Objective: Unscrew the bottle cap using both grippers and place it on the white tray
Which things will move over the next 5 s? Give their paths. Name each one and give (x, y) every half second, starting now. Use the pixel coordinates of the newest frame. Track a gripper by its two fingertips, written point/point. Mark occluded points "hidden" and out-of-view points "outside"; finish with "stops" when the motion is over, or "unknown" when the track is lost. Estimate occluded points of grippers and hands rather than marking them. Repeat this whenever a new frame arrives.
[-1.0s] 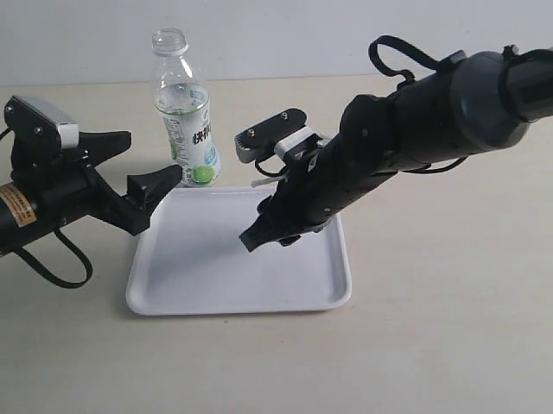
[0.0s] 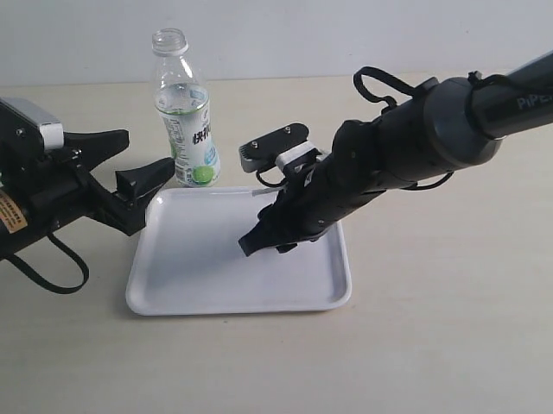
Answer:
robot's left gripper: (129, 138)/(172, 165) (137, 144)/(163, 159) (144, 149)/(144, 149) (65, 137)/(66, 137) outside outside outside outside outside stops
robot's right gripper: (264, 239)/(291, 223) (257, 242)/(296, 218) (275, 184)/(287, 177) (338, 119)/(339, 119) (345, 104)/(346, 104) stops

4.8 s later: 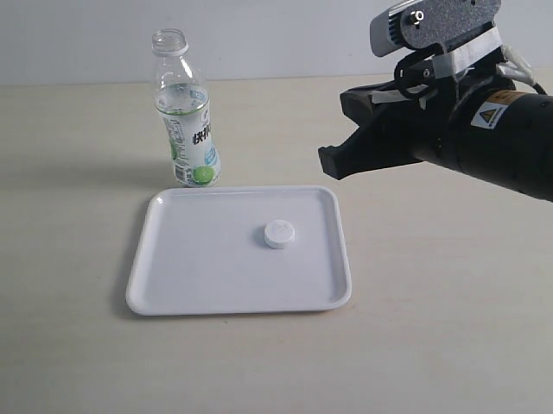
robot's right gripper: (346, 103)/(346, 103) (353, 101)/(353, 101) (527, 68)/(527, 68) outside outside outside outside outside stops

